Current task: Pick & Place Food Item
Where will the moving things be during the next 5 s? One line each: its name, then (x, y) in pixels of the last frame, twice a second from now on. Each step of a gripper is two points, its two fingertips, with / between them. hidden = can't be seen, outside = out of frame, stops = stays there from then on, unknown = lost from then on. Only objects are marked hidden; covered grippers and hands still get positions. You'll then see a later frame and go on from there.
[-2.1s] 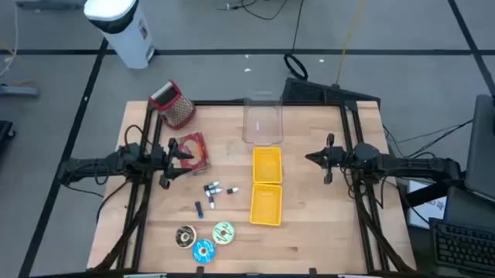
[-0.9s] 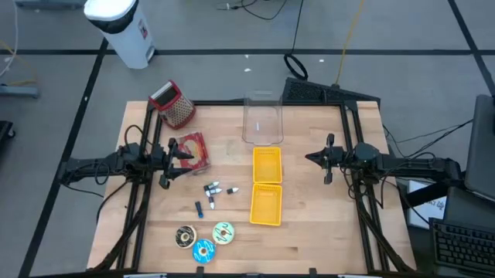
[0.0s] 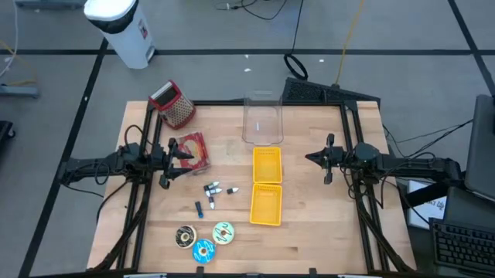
robot's left gripper: (194, 158)/(192, 170) (194, 158)/(192, 170) (194, 158)/(192, 170) (194, 158)/(192, 170) (194, 158)/(192, 170) (194, 153)/(193, 164) (192, 148)/(192, 159) (191, 141)/(193, 144) (175, 141)/(184, 141) (178, 141)/(187, 141) (183, 141)/(186, 141)

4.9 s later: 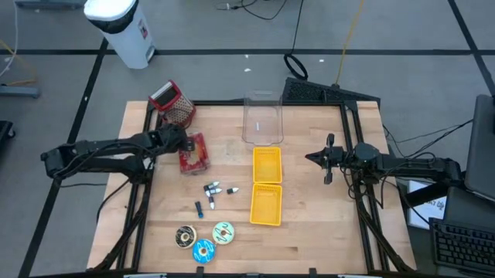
red snack packet: (193, 151) (200, 146) (209, 131) (216, 127) (227, 130) (233, 125) (240, 121) (249, 117) (252, 117) (253, 119) (265, 112)
robot's left gripper: (181, 142)/(186, 142) (193, 131)/(193, 131) (202, 116)/(202, 116) (206, 114)/(206, 114) (219, 121)/(219, 121) (224, 116)/(224, 116) (235, 109)/(235, 109) (245, 105)/(245, 105) (246, 105)/(246, 105) (248, 108)/(248, 108) (232, 95)/(237, 101)
robot's right gripper: (305, 157)/(305, 157) (305, 157)/(305, 157) (305, 157)/(305, 157) (308, 147)/(308, 147) (307, 152)/(307, 152) (310, 138)/(310, 138) (308, 128)/(309, 128) (274, 117)/(279, 108) (261, 114)/(264, 106) (262, 111)/(262, 111) (272, 106)/(272, 106)

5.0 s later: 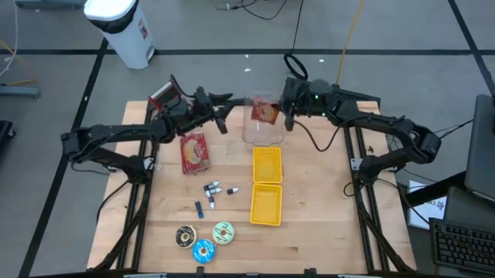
red snack packet: (265, 112) (263, 130) stops
robot's left gripper: (232, 95)/(237, 101) (229, 96)/(235, 105) (229, 97)/(235, 106) (230, 101)/(236, 110) (205, 130)/(213, 134) (186, 143)/(196, 144) (179, 141)/(189, 141) (180, 144)/(189, 143) (184, 143)/(193, 142) (187, 138)/(196, 139) (187, 135)/(196, 135)
robot's right gripper: (272, 106)/(272, 106) (266, 124)/(266, 124) (266, 124)/(266, 121) (260, 115)/(264, 103) (267, 123)/(271, 111) (274, 128)/(278, 117) (277, 133)/(281, 122) (276, 140)/(278, 129) stops

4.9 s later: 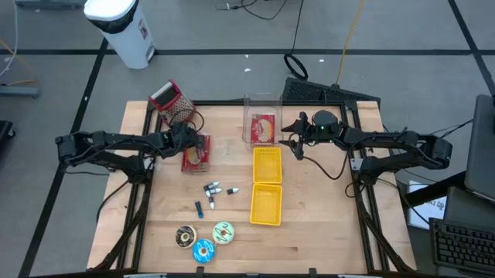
red snack packet: (196, 152) (196, 152) (196, 152) (196, 152) (196, 152) (196, 151) (200, 148) (205, 134) (214, 129) (222, 129) (225, 130)
robot's left gripper: (187, 135)/(196, 135) (189, 135)/(198, 136) (189, 136)/(198, 136) (187, 135)/(196, 136) (188, 137)/(197, 138) (191, 139)/(196, 139) (199, 132)/(199, 132) (205, 115)/(206, 115) (216, 114)/(216, 114) (223, 116)/(223, 116) (224, 115)/(224, 115)
robot's right gripper: (278, 140)/(280, 131) (278, 140)/(280, 130) (278, 140)/(280, 130) (278, 140)/(280, 130) (278, 140)/(280, 130) (278, 140)/(280, 130) (278, 139)/(280, 130) (276, 135)/(278, 126) (266, 135)/(268, 125) (249, 132)/(250, 122) (235, 136)/(235, 126)

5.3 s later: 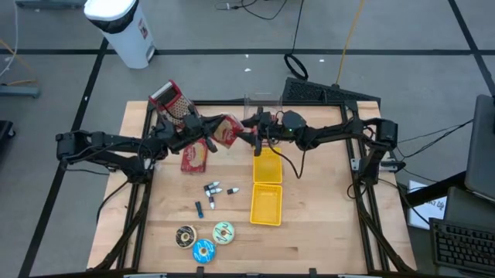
red snack packet: (225, 130) (225, 131) (231, 131) (252, 114) (257, 119) (261, 124) (262, 130) stops
robot's left gripper: (225, 116)/(225, 116) (225, 117)/(225, 117) (217, 111)/(222, 121) (204, 114)/(212, 126) stops
robot's right gripper: (234, 131)/(235, 124) (235, 129)/(235, 128) (238, 129)/(238, 128) (260, 108)/(260, 107) (272, 102)/(272, 102) (269, 115)/(269, 115) (267, 122)/(267, 122) (263, 129)/(263, 129) stops

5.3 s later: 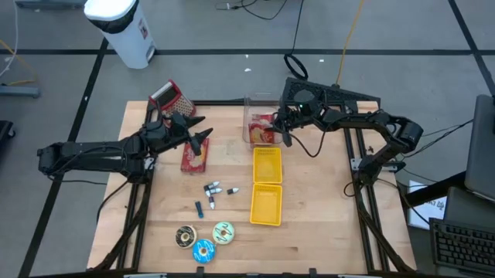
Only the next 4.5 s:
robot's left gripper: (206, 118)/(213, 128) (206, 118)/(213, 128) (206, 118)/(213, 129) (206, 118)/(213, 129) (206, 119)/(213, 130) (206, 119)/(213, 130) (206, 121)/(213, 131) (191, 140)/(201, 142) (178, 144)/(189, 143) (182, 144)/(194, 143)
robot's right gripper: (265, 128)/(265, 128) (265, 128)/(265, 127) (265, 127)/(265, 126) (265, 126)/(265, 125) (265, 124)/(265, 123) (266, 121)/(268, 115) (263, 119)/(266, 110) (260, 127)/(262, 118) (259, 129)/(261, 120) (257, 134)/(258, 125)

